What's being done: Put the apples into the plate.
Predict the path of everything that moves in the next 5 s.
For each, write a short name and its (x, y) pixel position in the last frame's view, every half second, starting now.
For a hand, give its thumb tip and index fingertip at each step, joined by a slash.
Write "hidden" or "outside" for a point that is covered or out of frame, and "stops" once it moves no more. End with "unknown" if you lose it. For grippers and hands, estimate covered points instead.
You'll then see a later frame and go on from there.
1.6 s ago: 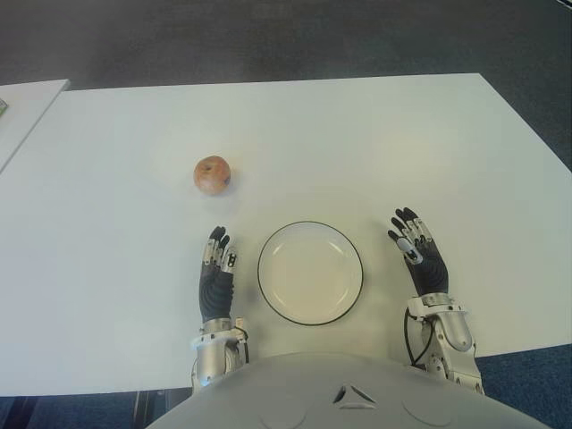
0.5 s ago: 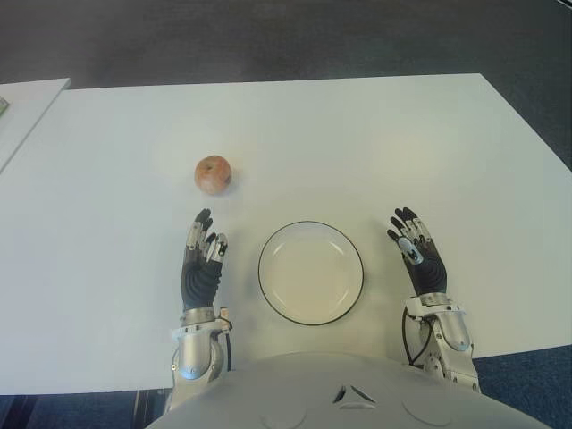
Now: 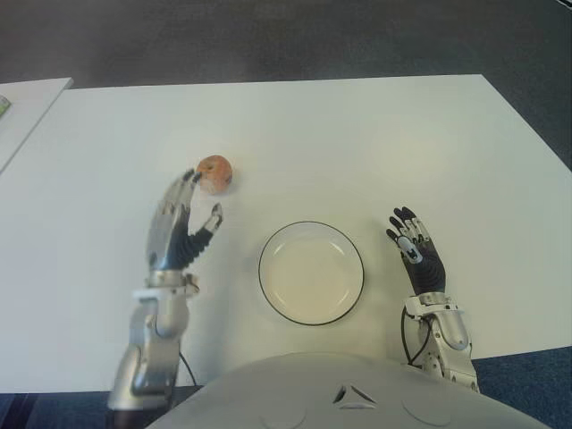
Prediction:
red apple: (213, 175) (213, 175) (213, 175) (213, 175) (213, 175) (213, 175) (213, 174) (212, 173) (209, 171) (202, 169) (198, 167)
left robot hand: (218, 204)/(200, 173) (227, 183)/(214, 148) (233, 165)/(225, 126) (235, 163)/(229, 125) (238, 169)/(233, 134) (236, 175)/(230, 141) (235, 180)/(227, 146) (233, 184)/(224, 150) (230, 188)/(219, 149) (220, 188)/(213, 148) (215, 186)/(208, 148)
right robot hand: (387, 231)/(403, 207) (385, 229)/(402, 206) (384, 228)/(402, 206) (386, 229)/(403, 207) (386, 230)/(403, 209) (388, 230)/(405, 209) (390, 229)/(408, 209) (393, 229)/(411, 208) (395, 230)/(414, 209) (400, 231)/(419, 210) (406, 228)/(423, 206)

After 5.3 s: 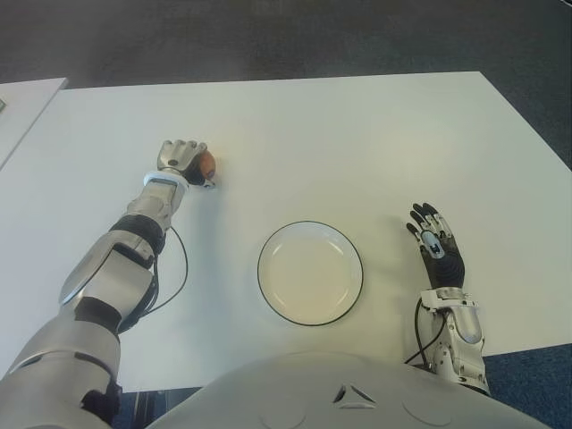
red apple: (198, 166) (197, 166) (199, 150) (212, 107) (246, 80) (288, 106) (278, 108) (276, 107) (332, 236) (353, 298) (356, 290)
left robot hand: (215, 186)/(206, 147) (215, 185)/(205, 147) (219, 171)/(207, 130) (235, 135)/(221, 82) (270, 121)/(262, 46) (306, 146)/(307, 76) (298, 146)/(298, 78) (296, 145)/(295, 77) (328, 272)/(355, 218) (341, 334)/(384, 282) (345, 326)/(384, 272)
right robot hand: (407, 224)/(425, 204) (404, 221)/(421, 201) (402, 219)/(419, 199) (399, 219)/(416, 198) (397, 219)/(414, 198) (393, 218)/(409, 197) stops

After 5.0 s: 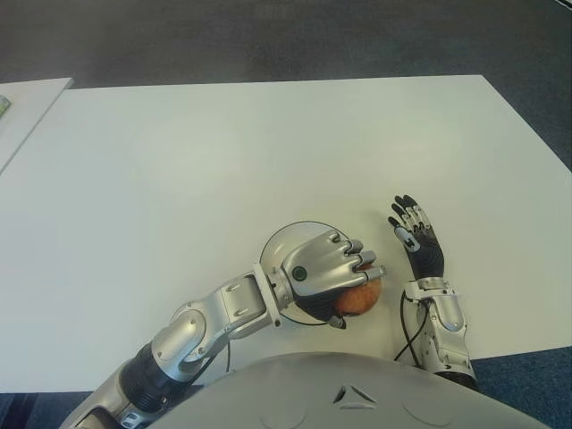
red apple: (356, 290) (350, 284) (343, 280) (332, 272) (316, 268) (314, 266) (316, 262) (319, 263) (324, 262) (330, 252) (324, 252)
left robot hand: (345, 326)/(384, 272) (340, 322)/(379, 267) (332, 316)/(372, 262) (321, 308)/(360, 256) (310, 301)/(345, 252) (309, 299)/(340, 249) (312, 294)/(340, 243) (323, 296)/(341, 241) (335, 300)/(347, 236) (337, 299)/(348, 232) (334, 285)/(342, 220)

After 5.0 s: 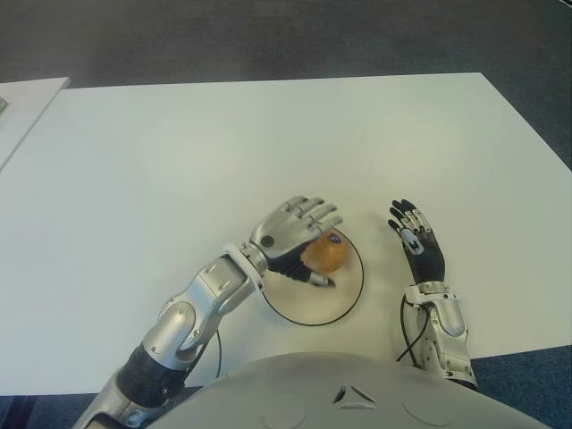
red apple: (324, 252) (317, 268) (320, 258) (323, 259) (325, 259) (322, 255) (319, 251) (320, 254) (321, 261) (318, 262) (316, 256)
left robot hand: (334, 285)/(342, 220) (300, 197)/(272, 156) (255, 213)/(223, 184) (257, 234)/(228, 208) (258, 255)/(233, 232) (256, 253)/(236, 231) (253, 251)/(239, 229) (253, 245)/(244, 223) (245, 241)/(241, 219) (238, 243)/(236, 221) (239, 244)/(237, 221)
right robot hand: (389, 221)/(402, 200) (390, 223)/(405, 202) (389, 224)/(405, 204) (387, 227)/(402, 206) (385, 229)/(399, 208) (385, 241)/(395, 211) (384, 253)/(390, 214) (382, 243)/(392, 211) (380, 231)/(395, 206) stops

